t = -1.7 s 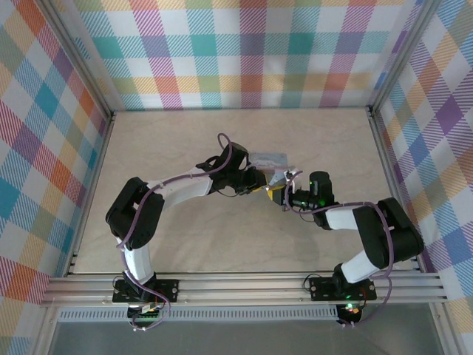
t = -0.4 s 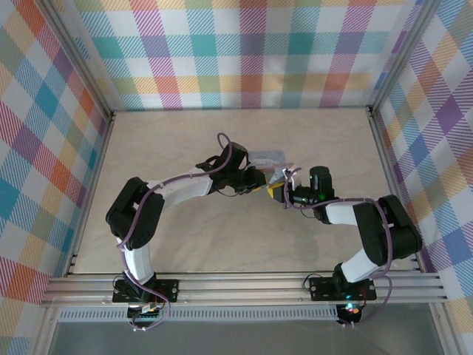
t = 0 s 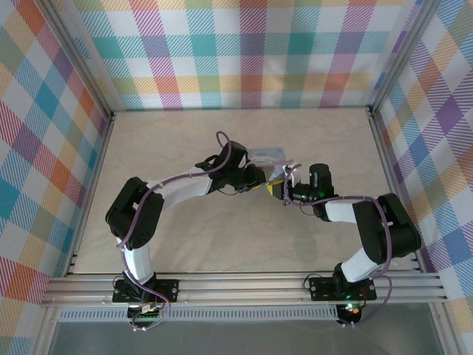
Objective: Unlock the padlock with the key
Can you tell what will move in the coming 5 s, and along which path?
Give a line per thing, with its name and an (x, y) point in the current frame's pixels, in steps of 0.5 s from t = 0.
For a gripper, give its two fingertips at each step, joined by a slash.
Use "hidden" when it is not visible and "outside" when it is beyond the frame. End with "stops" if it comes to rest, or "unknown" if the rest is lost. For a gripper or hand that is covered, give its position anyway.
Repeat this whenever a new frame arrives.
small blue padlock: (265, 183) (265, 180) (266, 182) (268, 185) (264, 192) (259, 199) stops
small metal key: (267, 186) (267, 183) (268, 184) (271, 189) (268, 197) (262, 204) stops
robot's left gripper: (263, 184)/(266, 182) (263, 181)/(267, 179) (265, 183)/(268, 181) (259, 192)/(270, 186) (246, 190)/(257, 181) (247, 197)/(255, 187) (249, 201)/(256, 192) (253, 203)/(258, 196) (257, 198)/(258, 197) stops
robot's right gripper: (269, 185)/(269, 185) (268, 181)/(268, 181) (270, 184)/(270, 184) (271, 187)/(272, 187) (269, 197)/(269, 197) (263, 204)/(263, 204) (261, 203)/(261, 203) (261, 202)/(261, 202) (261, 201)/(262, 203) (270, 197)/(279, 203) (277, 184)/(300, 176)

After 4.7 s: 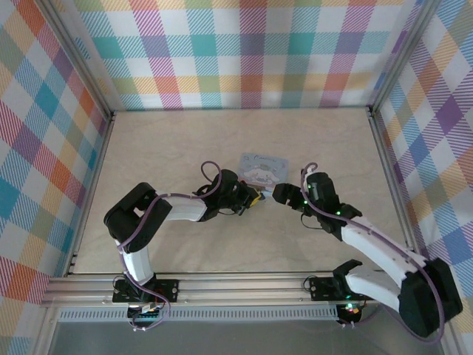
robot's left gripper: (259, 197)/(259, 197) (259, 197)/(259, 197) (259, 196)/(259, 196) (259, 196)/(259, 196) (259, 196)/(259, 196) (259, 196)/(259, 196) (259, 194)/(259, 194) (258, 195)/(260, 192) (251, 199)/(258, 189) (232, 189)/(240, 177) (218, 187)/(229, 174)
robot's right gripper: (275, 191)/(289, 195) (273, 195)/(295, 178) (267, 219)/(277, 193) (265, 213)/(269, 199) (263, 206)/(266, 198) (264, 200)/(265, 199) (265, 198)/(265, 198) (263, 200)/(263, 200) (266, 203)/(266, 203) (270, 204)/(272, 203) (272, 202)/(283, 200)

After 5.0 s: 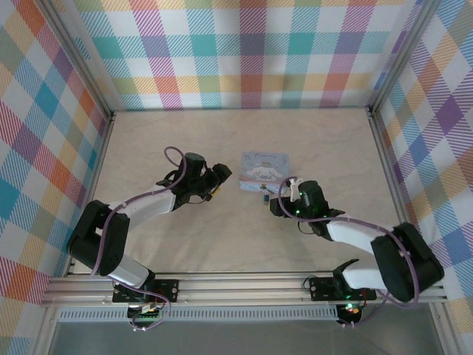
light blue tin box: (264, 172) (264, 172) (264, 172) (259, 174) (254, 175) (251, 176) stops
robot's left gripper: (218, 187)/(229, 174) (229, 174)/(242, 163) (236, 177)/(248, 169) (235, 182)/(245, 176) (228, 190)/(240, 183) (219, 183)/(230, 177) (239, 174)/(247, 169) (242, 177)/(250, 172) stops
robot's right gripper: (272, 202)/(284, 200) (281, 184)/(299, 189) (271, 168)/(287, 177) (265, 160)/(280, 168) (260, 158)/(274, 164) (272, 169)/(286, 172) (257, 192)/(268, 194) (252, 190)/(263, 190) (251, 192)/(259, 192) (252, 193)/(258, 193) (254, 195)/(257, 195)

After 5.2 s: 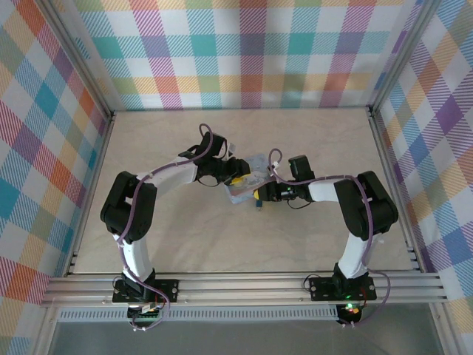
small metal key: (259, 209) (258, 209) (258, 209) (257, 209) (256, 210) (251, 209) (247, 206) stops
robot's right gripper: (254, 196)/(257, 196) (255, 196)/(256, 195) (256, 196)/(257, 196) (255, 197)/(257, 197) (255, 197)/(257, 197) (258, 199)/(258, 199) (261, 201)/(261, 201) (261, 198)/(266, 199) (261, 179)/(267, 179) (256, 196)/(261, 195) (252, 193)/(257, 193)

